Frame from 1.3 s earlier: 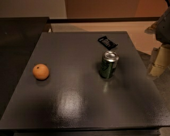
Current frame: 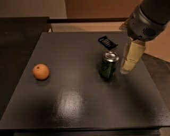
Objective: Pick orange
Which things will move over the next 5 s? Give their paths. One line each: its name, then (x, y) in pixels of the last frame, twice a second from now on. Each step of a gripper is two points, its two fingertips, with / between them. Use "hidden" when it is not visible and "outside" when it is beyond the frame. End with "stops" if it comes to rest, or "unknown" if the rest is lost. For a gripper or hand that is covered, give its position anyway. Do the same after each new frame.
orange: (41, 72) (41, 72) (41, 72) (41, 72) (41, 72) (41, 72) (41, 72) (41, 72) (41, 72) (41, 71) (40, 68)
robot gripper: (124, 72)/(120, 28) (107, 71)/(106, 30) (92, 74)/(94, 34) (78, 78)/(82, 40) (66, 82)/(71, 48) (58, 86)/(63, 53) (51, 88)/(57, 56) (46, 88)/(51, 57) (43, 86)/(47, 60) (41, 81)/(43, 63) (39, 76)/(41, 63)

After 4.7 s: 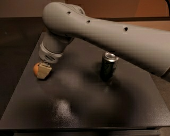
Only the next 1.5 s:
orange: (41, 70) (39, 67) (37, 59) (35, 45)
robot gripper: (40, 78)/(42, 65) (39, 75)/(40, 62) (37, 68)/(38, 54) (35, 54)/(37, 40)

